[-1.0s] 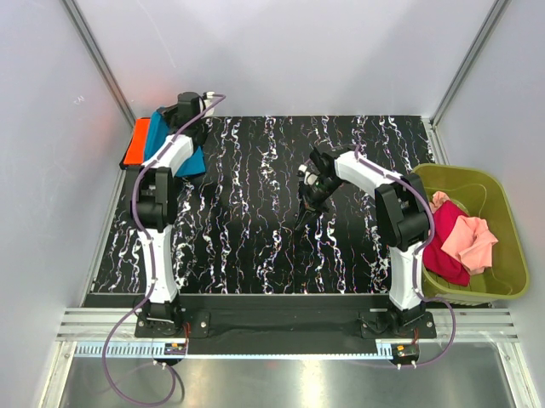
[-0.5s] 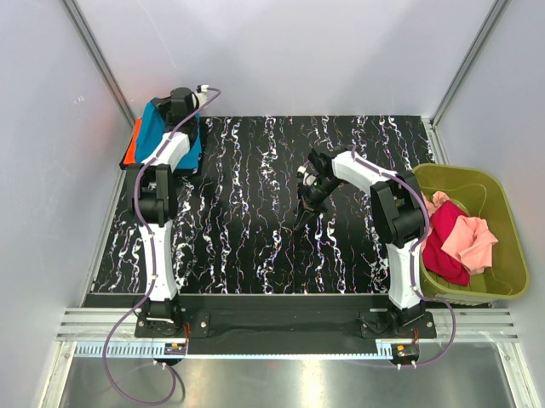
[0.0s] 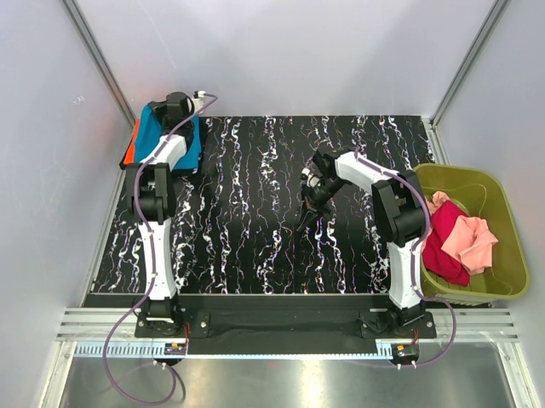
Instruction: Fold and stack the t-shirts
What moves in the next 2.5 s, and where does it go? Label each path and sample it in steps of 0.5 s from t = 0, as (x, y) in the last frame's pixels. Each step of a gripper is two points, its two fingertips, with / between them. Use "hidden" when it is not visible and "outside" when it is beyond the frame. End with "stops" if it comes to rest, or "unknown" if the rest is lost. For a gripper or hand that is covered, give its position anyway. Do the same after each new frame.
robot's left gripper: (150, 107)/(150, 107) (147, 109)/(147, 109) (142, 108)/(142, 108) (142, 105)/(142, 105) (133, 97)/(140, 106) (155, 80)/(174, 88)

